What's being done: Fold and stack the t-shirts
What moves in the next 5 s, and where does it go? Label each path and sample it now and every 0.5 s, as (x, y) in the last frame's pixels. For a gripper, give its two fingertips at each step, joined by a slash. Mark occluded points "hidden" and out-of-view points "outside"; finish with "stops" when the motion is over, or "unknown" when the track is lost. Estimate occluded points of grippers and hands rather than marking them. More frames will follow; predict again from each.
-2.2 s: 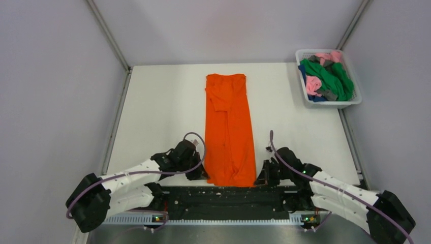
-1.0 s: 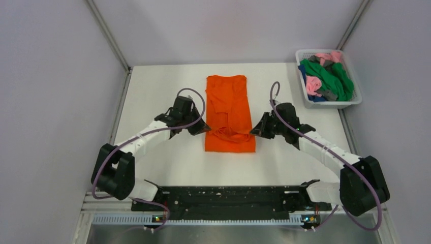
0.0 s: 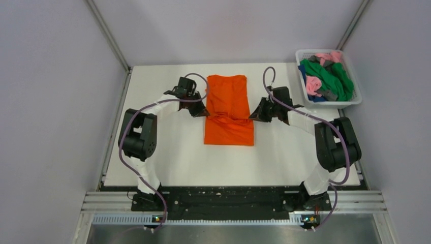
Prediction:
orange t-shirt: (228, 111) (228, 111) (228, 111) (228, 111) (228, 112) (224, 127) (222, 129) (221, 125) (220, 122) stops
robot's left gripper: (209, 114)/(209, 114) (198, 107)/(211, 98) (198, 144)/(212, 137) (208, 141)/(208, 141) (209, 140)/(209, 140) (203, 154)/(203, 154) (195, 143)/(195, 143) (194, 120)/(194, 120) (198, 104)/(198, 104) (191, 105)/(206, 97) (199, 111)/(213, 103)
robot's right gripper: (250, 118)/(250, 118) (247, 103)/(259, 109) (247, 140)/(261, 144) (250, 144)/(260, 147) (250, 145)/(251, 145) (250, 151)/(250, 151) (242, 140)/(242, 140) (248, 123)/(249, 123) (249, 112)/(249, 112) (245, 101)/(255, 106) (224, 120)/(234, 123)

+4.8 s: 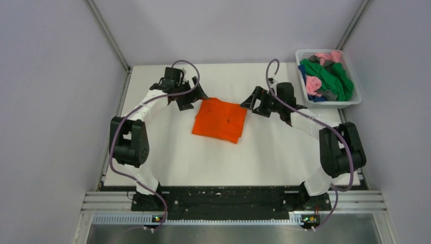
orange t-shirt: (220, 121) (218, 122) (215, 127) (214, 128) (215, 126) (200, 112) (172, 93) (156, 91) (150, 91) stops
robot's left gripper: (194, 107)/(208, 99) (205, 128)/(218, 119) (200, 139)/(213, 131) (184, 142)/(201, 134) (193, 131)/(196, 130) (185, 106)/(185, 106) (147, 92)/(147, 92) (133, 90)/(133, 90) (125, 94)/(140, 86) (144, 91)/(160, 83) (162, 92)/(180, 84)
robot's right gripper: (240, 106)/(251, 111) (218, 132)/(228, 136) (229, 140)/(240, 144) (238, 138)/(251, 139) (243, 140)/(257, 140) (248, 138)/(263, 138) (253, 135)/(269, 135) (252, 137)/(269, 137) (253, 136)/(269, 137) (255, 134)/(272, 134) (256, 133)/(273, 133)

